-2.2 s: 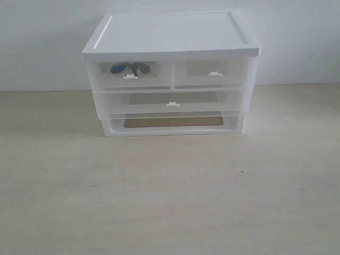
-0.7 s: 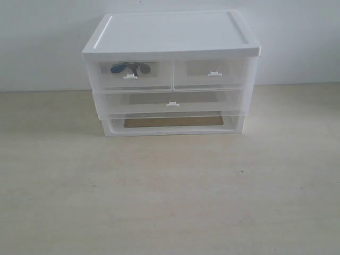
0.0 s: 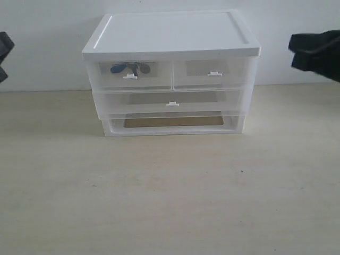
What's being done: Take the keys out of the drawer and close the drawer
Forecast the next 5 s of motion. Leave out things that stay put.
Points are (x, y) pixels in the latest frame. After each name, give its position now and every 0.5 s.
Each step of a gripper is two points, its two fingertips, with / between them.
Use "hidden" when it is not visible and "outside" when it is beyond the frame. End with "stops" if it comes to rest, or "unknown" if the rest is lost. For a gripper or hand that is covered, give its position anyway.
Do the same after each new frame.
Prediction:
keys with blue fob: (131, 68) (131, 68) (131, 68) (131, 68) (131, 68) (131, 68) (131, 68) (130, 68) (128, 71) (127, 75) (126, 75)
small clear plastic drawer: (133, 70) (133, 70) (133, 70) (133, 70) (133, 70) (133, 70) (133, 70) (132, 70) (129, 75) (125, 81) (123, 83)
robot's left gripper: (3, 41)/(5, 41) (79, 73)/(80, 73) (97, 77)/(99, 79) (113, 73)/(122, 92) (120, 74)/(128, 93) (122, 69)/(130, 88) (130, 68)/(137, 85) (132, 75)/(133, 78) (130, 84)/(131, 87) (121, 95)/(122, 98) (127, 103)/(128, 106)
robot's right gripper: (291, 39)/(291, 39) (234, 68)/(234, 68) (221, 81)/(221, 81) stops

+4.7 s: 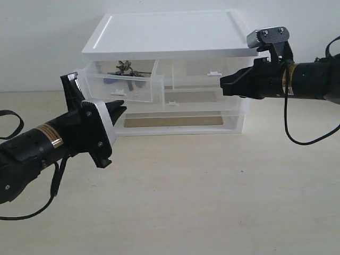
keys with blue fob: (126, 75) (126, 75) (126, 75) (126, 75) (128, 77) (127, 81) (127, 83) (127, 86) (127, 89) stops
small clear plastic drawer: (123, 83) (123, 83) (123, 83) (124, 83) (127, 83) (129, 87) (129, 89) (128, 91) (127, 94) stops
robot's left gripper: (122, 104)/(123, 106) (110, 85)/(112, 89) (116, 85)/(124, 106) (118, 90)/(120, 96) (123, 93)/(124, 96) (122, 102)/(122, 104) (126, 104)/(126, 107) (125, 111)/(125, 113) (127, 115)/(128, 118) (126, 118)/(127, 120) (131, 141)/(131, 143)

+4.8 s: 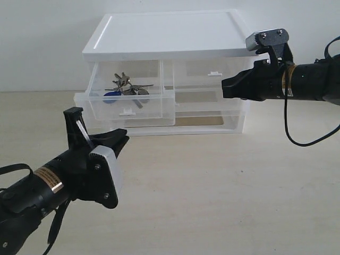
small clear plastic drawer: (126, 96) (126, 96) (126, 96) (126, 96) (125, 96) (121, 97) (120, 97) stops
robot's left gripper: (125, 134)/(125, 136) (129, 86)/(131, 89) (109, 27)/(134, 31) (122, 55)/(144, 57) (121, 76)/(142, 80) (123, 82)/(142, 89) (128, 82)/(131, 83) (136, 70)/(138, 71) (114, 79)/(136, 95) (125, 87)/(126, 88) (123, 75)/(134, 80)

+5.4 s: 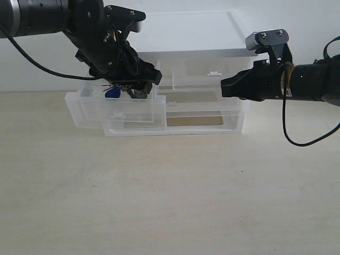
keys with blue fob: (125, 89) (124, 89) (128, 88) (131, 88) (131, 89) (133, 92) (134, 94) (133, 93) (137, 96) (139, 96) (141, 94)
small clear plastic drawer: (118, 98) (114, 98) (115, 98) (115, 98) (115, 99) (115, 100) (115, 102) (114, 101) (126, 102) stops
robot's left gripper: (117, 80)/(146, 89) (110, 84)/(136, 89) (136, 83)/(138, 84) (132, 66)/(138, 69) (122, 73)/(142, 89) (121, 78)/(123, 79) (120, 71)/(128, 88) (138, 75)/(146, 89) (151, 71)/(159, 85) (121, 62)/(131, 82) (131, 76)/(136, 92)

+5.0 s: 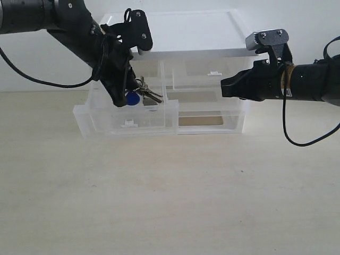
keys with blue fob: (141, 94) (138, 98) (134, 104) (136, 105) (141, 107) (141, 107) (140, 107) (139, 106) (134, 105) (131, 106) (131, 106)
small clear plastic drawer: (127, 103) (125, 104) (122, 106) (125, 106) (133, 110) (132, 110) (131, 110) (130, 109) (122, 106) (117, 106) (117, 106)
robot's left gripper: (133, 78)/(135, 89) (130, 100)/(130, 102) (139, 72)/(144, 84) (123, 76)/(158, 92) (120, 74)/(156, 86) (126, 70)/(127, 71) (125, 70)/(127, 71) (132, 70)/(134, 70) (125, 76)/(126, 76) (119, 82)/(136, 82) (127, 91)/(130, 91)
robot's right gripper: (223, 84)/(223, 84) (220, 85)/(221, 85) (219, 85)/(220, 85) (219, 85)/(219, 85) (218, 85)/(219, 85) (220, 78)/(221, 77) (215, 82)/(215, 81) (157, 150)/(157, 150) (131, 129)/(131, 129) (125, 130)/(126, 130) (123, 131)/(124, 131)

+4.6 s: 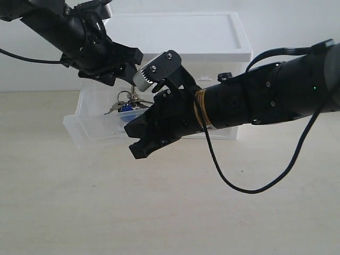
keys with blue fob: (130, 106) (131, 106) (131, 106) (132, 106) (132, 107) (132, 107) (131, 108) (130, 109) (124, 109) (116, 108) (115, 111)
robot's left gripper: (115, 82)/(140, 82) (127, 92)/(128, 92) (120, 77)/(122, 78) (121, 96)/(133, 101) (127, 98)/(129, 98) (119, 70)/(121, 70) (116, 87)/(138, 96) (125, 93)/(142, 99) (125, 96)/(132, 99) (114, 75)/(115, 76) (111, 32)/(113, 33)
robot's right gripper: (125, 130)/(125, 130) (123, 131)/(124, 131) (124, 131)/(124, 131) (124, 131)/(124, 131) (124, 131)/(124, 131) (124, 131)/(124, 131) (124, 131)/(124, 131) (124, 131)/(124, 131) (124, 131)/(124, 131) (124, 131)/(124, 131) (124, 115)/(124, 115)

